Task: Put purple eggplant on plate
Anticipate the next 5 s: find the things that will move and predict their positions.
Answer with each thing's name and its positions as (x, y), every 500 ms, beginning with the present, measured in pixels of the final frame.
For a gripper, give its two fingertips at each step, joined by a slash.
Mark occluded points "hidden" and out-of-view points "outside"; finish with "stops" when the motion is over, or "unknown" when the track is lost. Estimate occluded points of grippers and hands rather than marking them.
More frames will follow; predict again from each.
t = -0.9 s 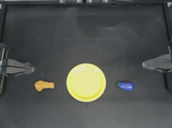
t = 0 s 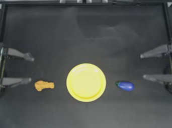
left gripper: (34, 60)/(31, 80) (34, 59)/(32, 80) (35, 58)/(33, 79) (35, 57)/(33, 78) stops
right gripper: (141, 56)/(144, 77) (140, 58)/(143, 78) (136, 61)/(137, 79) (134, 70)/(135, 87) (128, 76)/(129, 91) (126, 78)/(127, 93) (125, 80)/(126, 94) (120, 78)/(121, 90) (116, 77)/(116, 86) (109, 76)/(110, 83) (95, 77)/(96, 83)

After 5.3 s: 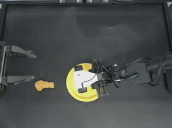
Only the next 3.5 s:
right gripper: (87, 77)/(88, 84) (84, 77)/(85, 84) (82, 74)/(85, 90) (84, 73)/(86, 89) (85, 72)/(87, 88) (90, 68)/(93, 85) (97, 66)/(100, 83) (108, 63)/(110, 81)

